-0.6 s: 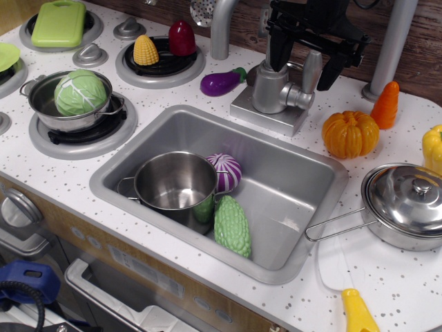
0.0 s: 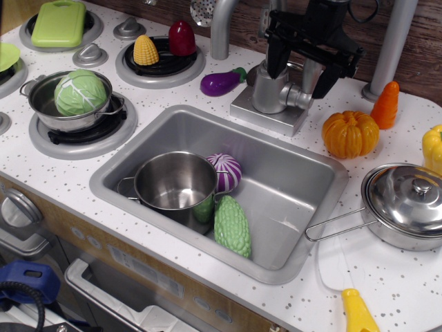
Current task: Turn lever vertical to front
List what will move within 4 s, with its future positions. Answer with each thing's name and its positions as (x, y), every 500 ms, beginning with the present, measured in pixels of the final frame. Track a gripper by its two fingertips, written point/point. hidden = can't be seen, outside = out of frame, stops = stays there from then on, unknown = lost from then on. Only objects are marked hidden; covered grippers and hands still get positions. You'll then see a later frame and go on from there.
silver faucet lever: (309, 79) (309, 79) (309, 79) (309, 81) (304, 87) (299, 99) (296, 113) stops
black robot gripper: (273, 77)/(317, 98) (284, 73)/(320, 90) (296, 69)/(322, 82) (299, 70)/(322, 81) (291, 82)/(316, 92) (284, 103)/(310, 111) (278, 127)/(304, 133) (277, 120)/(314, 135) (276, 116)/(320, 137)

